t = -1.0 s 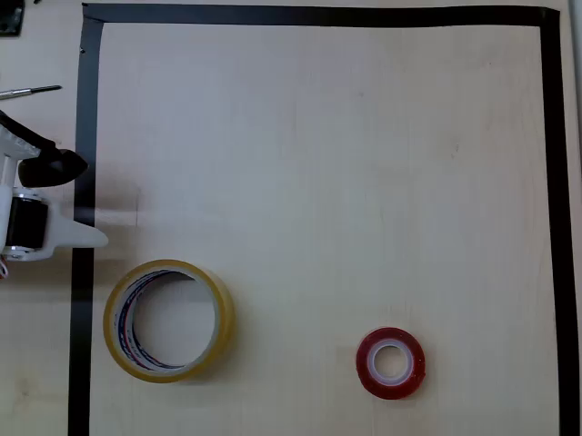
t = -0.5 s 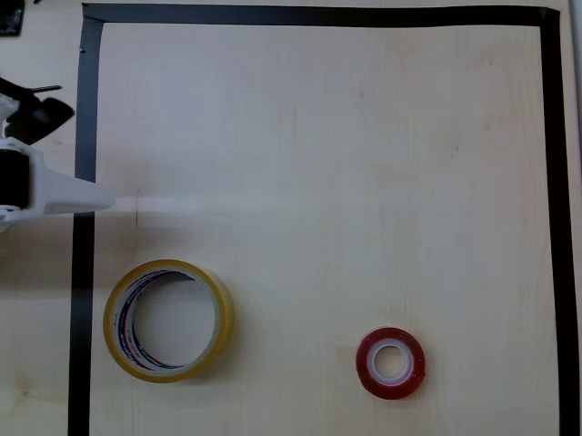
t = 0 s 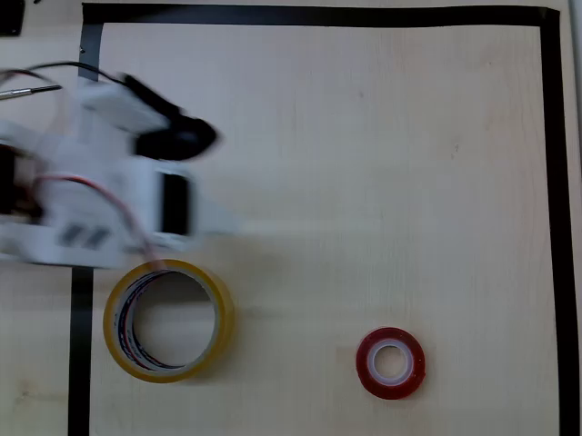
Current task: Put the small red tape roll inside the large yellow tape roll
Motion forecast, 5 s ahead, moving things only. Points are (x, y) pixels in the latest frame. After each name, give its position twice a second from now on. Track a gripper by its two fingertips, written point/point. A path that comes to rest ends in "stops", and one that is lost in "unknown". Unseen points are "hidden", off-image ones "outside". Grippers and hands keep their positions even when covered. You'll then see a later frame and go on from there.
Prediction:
small red tape roll: (390, 363) (390, 363) (390, 363) (390, 363) (390, 363) (390, 363) (390, 363) (390, 363) (390, 363) (371, 358) (349, 352)
gripper: (232, 229)/(233, 229) (314, 266)/(314, 266) (392, 307)/(392, 307) (390, 335)/(390, 335) (314, 317)/(314, 317) (357, 338)/(357, 338) (395, 346)/(395, 346) (400, 366)/(400, 366) (394, 372)/(394, 372) (363, 361)/(363, 361) (321, 344)/(321, 344)

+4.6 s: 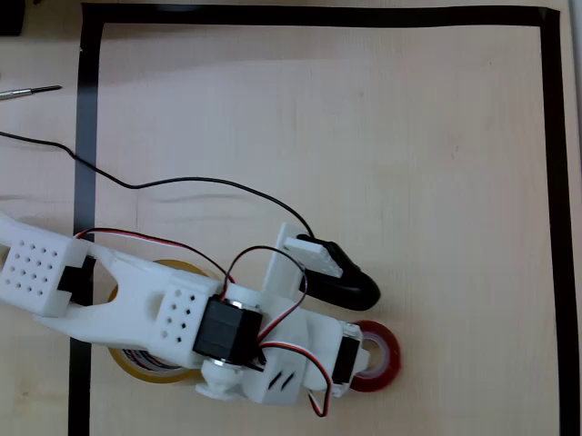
small red tape roll: (366, 356) (344, 351) (326, 346) (326, 346) (326, 346) (321, 346) (311, 346) (311, 338) (241, 335) (180, 317) (178, 336)
gripper: (356, 359)/(356, 359) (320, 344)/(320, 344) (327, 338)/(327, 338) (309, 328)/(344, 338) (293, 333)/(334, 345) (279, 339)/(328, 356) (280, 339)/(292, 343) (304, 332)/(316, 335) (199, 326)/(213, 330) (152, 306)/(164, 310) (150, 322)/(163, 327)

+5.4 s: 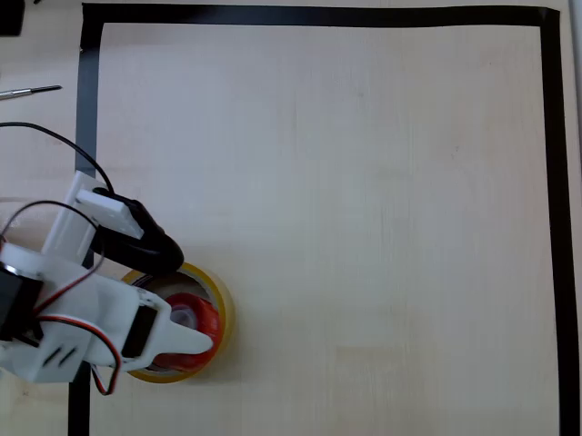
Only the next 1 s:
small red tape roll: (181, 331) (170, 308) (171, 309)
gripper: (150, 321)/(203, 341) (114, 319)/(164, 341) (110, 253)/(110, 253)

